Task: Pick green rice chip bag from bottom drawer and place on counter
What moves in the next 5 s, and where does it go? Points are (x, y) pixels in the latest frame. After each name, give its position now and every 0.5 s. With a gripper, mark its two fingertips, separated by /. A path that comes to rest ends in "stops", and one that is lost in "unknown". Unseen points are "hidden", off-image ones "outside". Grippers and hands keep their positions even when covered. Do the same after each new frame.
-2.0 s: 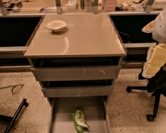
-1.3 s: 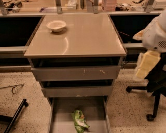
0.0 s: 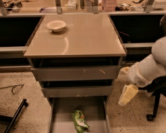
white robot gripper with yellow fingers: (120, 70)/(121, 104) (119, 75)/(119, 109) (115, 82)/(114, 114) (111, 90)/(109, 120) (106, 97)/(103, 126) (103, 100)/(101, 128) (96, 104)/(96, 130) (94, 109)/(94, 132) (92, 110)/(92, 132) (88, 111)/(87, 132) (85, 112)/(82, 132)

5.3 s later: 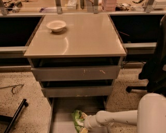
green rice chip bag: (80, 121) (80, 121) (80, 121) (80, 121) (80, 121) (77, 122) (75, 123) (75, 117) (77, 112) (78, 108) (79, 105)
white robot gripper with yellow fingers: (82, 113)/(79, 132) (82, 112)/(74, 132) (83, 111)/(72, 130) (82, 111)/(70, 129) (82, 112)/(69, 130) (79, 114)/(70, 128) (78, 116)/(70, 127) (78, 110)/(72, 119) (79, 105)/(73, 112) (81, 101)/(75, 108) (81, 98)/(75, 105)

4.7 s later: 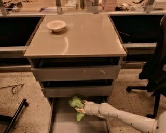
green rice chip bag: (78, 108) (79, 102) (79, 94) (79, 91) (79, 89) (75, 80) (70, 72) (69, 68) (64, 47) (64, 43) (65, 30)
white robot gripper with yellow fingers: (81, 101)/(75, 108) (82, 96)/(75, 103) (82, 87)/(75, 95) (83, 83)/(76, 91) (82, 81)/(75, 89) (79, 72)/(71, 81) (74, 62)/(66, 74) (73, 58)/(65, 69) (69, 37)/(59, 50) (69, 33)/(59, 45) (70, 21)/(60, 32)

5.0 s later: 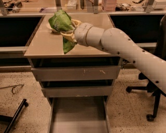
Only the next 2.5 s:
green rice chip bag: (65, 30) (62, 28) (70, 33) (78, 39) stops
white robot gripper with yellow fingers: (70, 21)/(60, 32) (67, 19)/(58, 29) (73, 25)/(64, 33) (80, 32)/(71, 37) (80, 31)/(71, 37) (81, 31)/(71, 37)

